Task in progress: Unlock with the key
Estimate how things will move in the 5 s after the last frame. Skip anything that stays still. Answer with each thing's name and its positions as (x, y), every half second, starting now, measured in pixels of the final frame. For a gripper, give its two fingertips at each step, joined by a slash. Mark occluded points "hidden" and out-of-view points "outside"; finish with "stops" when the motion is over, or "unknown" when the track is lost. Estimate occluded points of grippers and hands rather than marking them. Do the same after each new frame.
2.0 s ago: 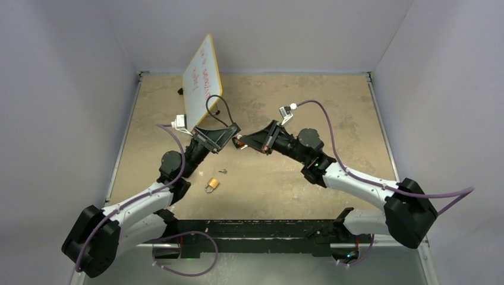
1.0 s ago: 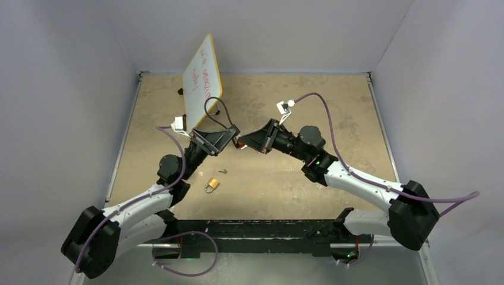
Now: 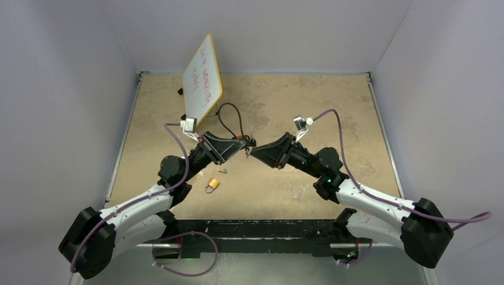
black cable lock: (237, 128) (237, 128) (236, 127) (233, 125) (228, 123) (227, 122) (229, 123) (234, 119) (238, 112) (237, 114) (236, 116)
small silver keys: (248, 153) (248, 151) (246, 150) (244, 148) (242, 146) (241, 142) (243, 141) (247, 136) (251, 130) (249, 134) (247, 136)
robot's left gripper: (245, 140)/(245, 141) (245, 140)/(245, 140) (244, 138)/(244, 138) (243, 137)/(243, 138) (240, 136)/(240, 136) (241, 133)/(241, 132) (242, 134)/(242, 133) (244, 131)/(244, 130) (251, 121)/(252, 119) (251, 129)/(253, 126) (242, 126)/(244, 124)
robot's right gripper: (251, 151)/(252, 149) (247, 147)/(247, 147) (247, 149)/(247, 148) (246, 148)/(246, 148) (243, 145)/(243, 145) (241, 140)/(241, 140) (244, 139)/(244, 139) (246, 137)/(246, 137) (250, 131)/(250, 131) (246, 142)/(250, 137) (253, 141)/(264, 137)

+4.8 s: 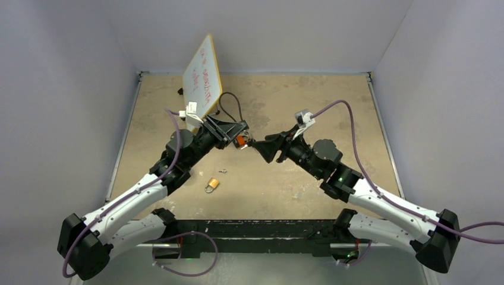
robot's right gripper: (253, 143)/(264, 137) (249, 137)/(256, 136) (246, 135)/(248, 135) (242, 131)/(242, 131) (241, 133)/(248, 127) (253, 141)/(258, 140) (248, 142)/(249, 142) (247, 140)/(248, 140) (245, 139)/(245, 139) (243, 138)/(243, 138) (240, 136)/(240, 136)

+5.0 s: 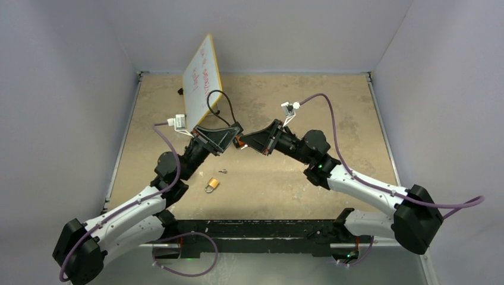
black cable lock: (227, 117) (225, 117) (225, 116) (233, 116) (241, 116) (240, 109) (239, 102) (236, 102) (234, 103) stops
small silver keys: (240, 137) (240, 137) (240, 136) (246, 136) (251, 135) (249, 130) (246, 124) (245, 124) (243, 125) stops
robot's left gripper: (241, 130)/(242, 131) (244, 127)/(244, 128) (242, 130)/(242, 131) (246, 123)/(247, 122) (251, 127)/(253, 125) (239, 121)/(241, 120) (245, 114)/(246, 113) (243, 115)/(243, 114) (241, 115)/(241, 114) stops
robot's right gripper: (240, 136)/(240, 136) (241, 134)/(241, 134) (241, 135)/(241, 135) (244, 129)/(244, 129) (242, 137)/(242, 137) (250, 149)/(261, 135) (256, 131)/(258, 131) (254, 121)/(256, 120) (248, 124)/(249, 123) (243, 122)/(244, 121) (243, 121)/(243, 121)

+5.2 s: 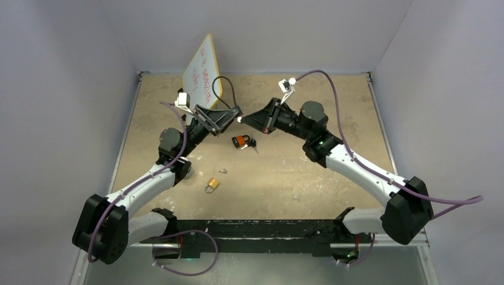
black cable lock: (229, 102) (226, 107) (230, 108) (233, 109) (236, 109) (234, 108) (232, 107) (235, 105) (237, 102) stops
robot's right gripper: (241, 119)/(241, 119) (239, 112)/(239, 112) (245, 115)/(247, 114) (247, 120)/(252, 121) (249, 123)/(249, 123) (242, 119)/(242, 119) (244, 115)/(244, 115) (250, 118)/(255, 118) (249, 119)/(250, 119) (248, 117)/(248, 117) (244, 110)/(244, 110)

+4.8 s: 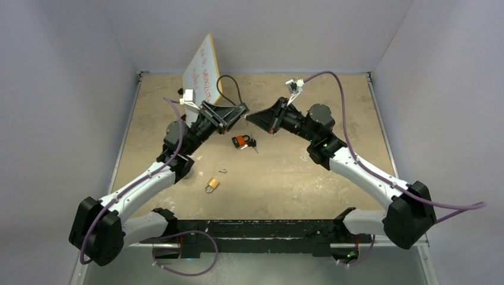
black cable lock: (235, 99) (233, 102) (232, 106) (237, 120) (245, 128) (247, 127) (248, 125) (249, 125) (251, 124) (256, 117) (262, 115)
small silver keys: (246, 119) (251, 118) (256, 119) (256, 134) (258, 146) (260, 144) (260, 142) (262, 141) stops
robot's left gripper: (245, 110)/(245, 108) (237, 101)/(238, 101) (246, 113)/(248, 113) (244, 128)/(247, 128) (252, 138)/(255, 140) (256, 139)/(258, 141) (256, 135)/(258, 136) (258, 136)/(261, 138) (260, 135)/(263, 137) (263, 131)/(266, 133) (264, 130)/(267, 131)
robot's right gripper: (248, 115)/(248, 115) (244, 100)/(244, 100) (248, 92)/(248, 92) (254, 111)/(257, 114) (265, 143)/(273, 143) (268, 148)/(273, 147) (259, 140)/(263, 143) (258, 141)/(259, 142) (258, 139)/(258, 139) (257, 134)/(257, 134) (257, 134)/(258, 134)

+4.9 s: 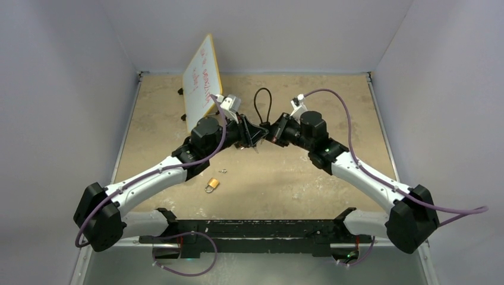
black cable lock: (264, 115) (254, 117) (255, 116) (257, 115) (254, 112) (250, 111) (241, 114) (233, 117) (232, 117) stops
small silver keys: (263, 139) (261, 136) (262, 138) (264, 140) (262, 133) (258, 133) (252, 136) (246, 136) (244, 131) (242, 130) (240, 130)
robot's left gripper: (264, 130)/(268, 131) (257, 131)/(259, 131) (259, 130)/(261, 130) (262, 129)/(263, 128) (260, 126)/(262, 125) (256, 125)/(257, 123) (245, 126)/(247, 123) (241, 128)/(244, 125) stops
robot's right gripper: (257, 133)/(257, 133) (265, 145)/(271, 146) (268, 141)/(273, 141) (264, 135)/(266, 136) (262, 132)/(262, 132) (260, 129)/(264, 127) (252, 127)/(260, 120) (245, 135)/(250, 131) (245, 133)/(246, 131) (243, 130)/(244, 129) (242, 127)/(243, 127)

